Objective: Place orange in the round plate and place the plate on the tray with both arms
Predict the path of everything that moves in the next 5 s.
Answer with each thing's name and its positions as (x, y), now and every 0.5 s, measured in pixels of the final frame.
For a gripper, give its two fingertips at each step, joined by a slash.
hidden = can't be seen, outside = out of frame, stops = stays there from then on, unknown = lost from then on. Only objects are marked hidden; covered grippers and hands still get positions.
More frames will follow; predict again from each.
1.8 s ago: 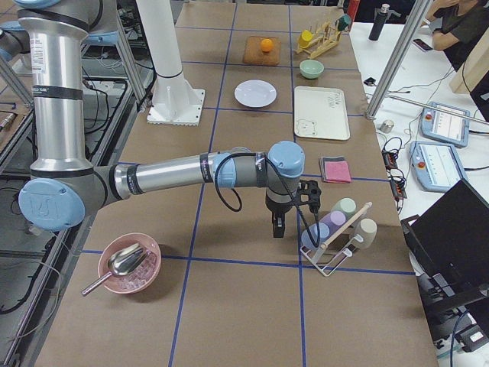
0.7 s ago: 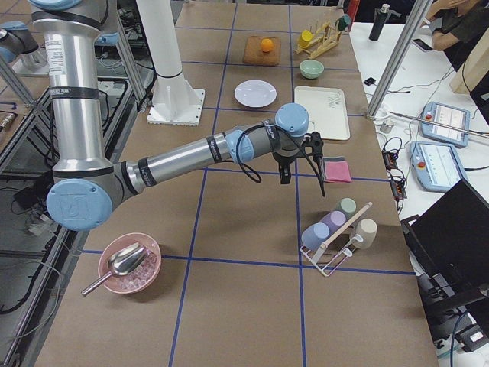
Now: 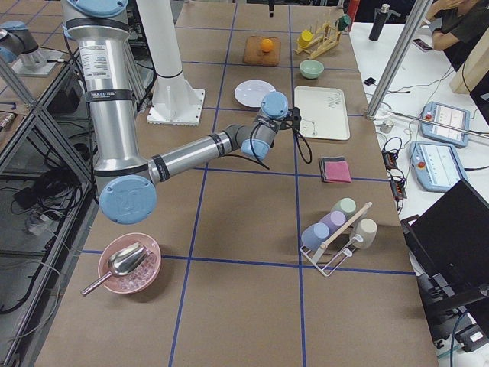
orange: (267, 45) (267, 45) (267, 45) (267, 45) (267, 45) (267, 45) (267, 45) (271, 51) (265, 64) (259, 75) (257, 84)
left gripper: (270, 144)/(271, 141) (262, 131)/(263, 128) (253, 118)/(255, 114) (250, 113)/(251, 109) (249, 111)/(250, 106) (248, 108)/(249, 104) (247, 106)/(248, 101) stops
right gripper: (271, 17)/(271, 13) (272, 28)/(272, 23) (273, 38)/(273, 33) (271, 44)/(271, 39) (269, 47)/(269, 42) (269, 48)/(269, 42) (269, 48)/(269, 43) (273, 53)/(272, 48) (267, 66)/(266, 61) (261, 78)/(261, 72) (259, 86)/(259, 80)

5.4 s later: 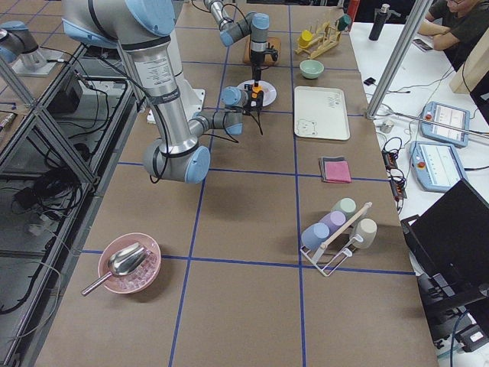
orange: (256, 90) (256, 87) (257, 84) (259, 82) (276, 80) (293, 78) (310, 79) (322, 93) (326, 101) (325, 104) (323, 106)
white round plate: (255, 93) (255, 91) (256, 88) (257, 85) (274, 84) (291, 82) (307, 82) (315, 96) (318, 104) (319, 107) (319, 109)
left gripper: (247, 102)/(247, 99) (247, 99)/(247, 95) (247, 95)/(247, 92) (249, 92)/(249, 89) (265, 89)/(265, 86) (281, 85)/(281, 82) (296, 84)/(296, 81) (305, 94)/(306, 91) (307, 102)/(308, 99) (302, 110)/(304, 106) (296, 121)/(299, 115)
right gripper: (257, 93)/(257, 86) (261, 84)/(261, 78) (265, 76)/(265, 70) (269, 67)/(269, 61) (273, 56)/(273, 51) (278, 45)/(278, 40) (281, 36)/(281, 31) stops

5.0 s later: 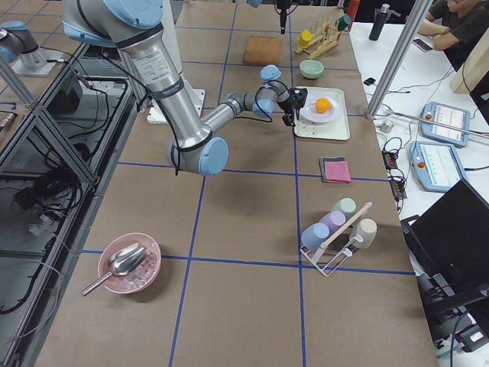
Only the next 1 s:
left gripper: (296, 119)/(299, 112) (298, 153)/(299, 147) (300, 186)/(300, 182)
right gripper: (283, 34)/(283, 29) (280, 27)/(280, 23) (277, 20)/(277, 16)

